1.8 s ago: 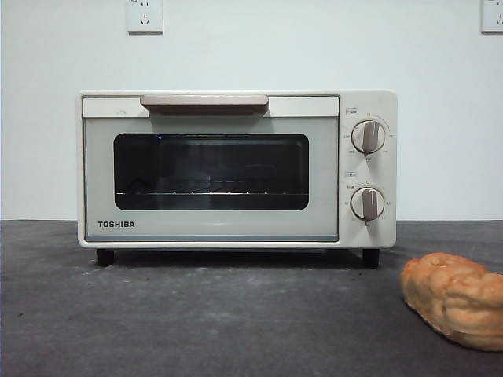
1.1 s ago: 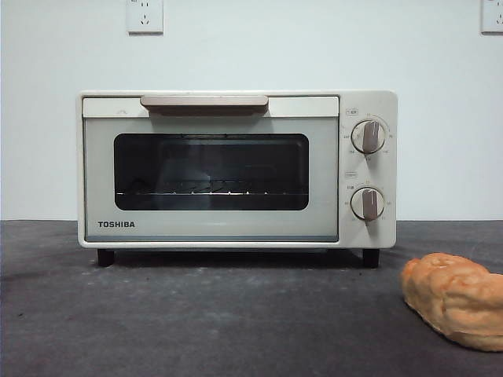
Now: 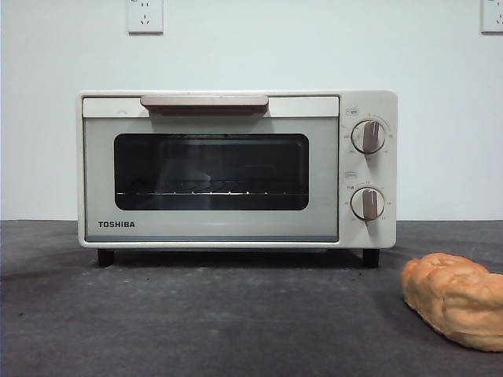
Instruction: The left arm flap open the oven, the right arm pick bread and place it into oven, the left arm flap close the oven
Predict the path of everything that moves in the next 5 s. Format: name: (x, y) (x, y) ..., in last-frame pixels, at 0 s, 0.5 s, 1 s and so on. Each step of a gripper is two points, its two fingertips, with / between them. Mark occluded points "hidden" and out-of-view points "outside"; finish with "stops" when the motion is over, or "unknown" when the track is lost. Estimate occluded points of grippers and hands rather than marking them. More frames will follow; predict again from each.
golden bread loaf: (464, 302) (464, 302) (464, 302) (463, 301) (464, 206) (471, 91) (480, 52) (482, 54) (482, 54) (482, 54) (474, 63)
oven door with glass window: (211, 169) (211, 169) (211, 169) (211, 169) (211, 169) (211, 169) (211, 169) (210, 169) (206, 175) (200, 208) (200, 245)
left gripper: outside outside outside outside outside (120, 34)/(124, 29) (177, 81)/(183, 76) (195, 97)/(200, 93) (213, 121)/(220, 116) (190, 181)/(199, 175) (162, 163)/(171, 158)
right gripper: outside (449, 175)/(501, 177) (423, 239)/(494, 236) (422, 288)/(482, 275) (432, 197)/(484, 182) (448, 85)/(495, 74) (468, 50)/(501, 42) (471, 52)/(501, 44) (471, 52)/(501, 44) (471, 52)/(501, 44) (457, 57)/(501, 49)

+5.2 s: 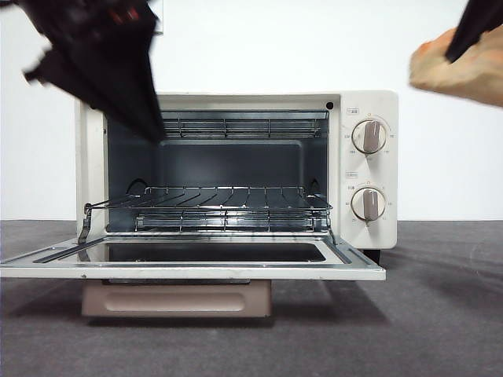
golden bread loaf: (470, 68) (314, 125) (242, 160) (244, 179) (247, 182) stops
left gripper: (156, 143)/(164, 138) outside outside outside outside outside outside outside (13, 129)/(20, 122) (4, 181)/(10, 174) (12, 240)/(20, 234)
right gripper: (449, 60)/(501, 52) (290, 109)/(344, 117) (226, 145)/(267, 153) (222, 168)/(267, 175) (215, 155)/(272, 169) (225, 87)/(286, 110) (284, 15)/(341, 41) (356, 0)/(403, 15) (396, 0)/(437, 4) (411, 0)/(450, 5) (412, 0)/(451, 7)

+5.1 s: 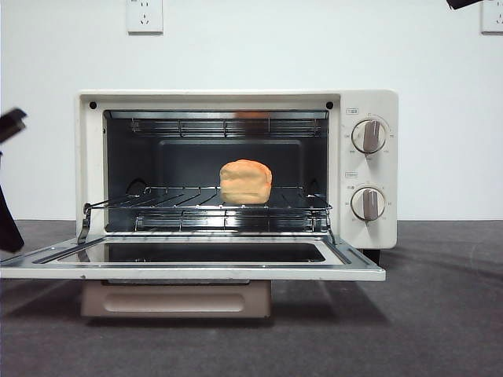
golden bread loaf: (247, 182) (247, 182) (247, 182) (252, 173) (253, 166) (251, 172) stops
oven door with glass window: (201, 259) (201, 259) (202, 257) (206, 226) (208, 188) (212, 171) stops
left gripper: (15, 251)/(23, 245) (24, 284)/(33, 278) (32, 286)/(40, 279) (53, 261)/(60, 253) (75, 230)/(80, 222) (85, 193)/(89, 186) (79, 150)/(83, 143) (64, 86)/(68, 80) outside outside outside

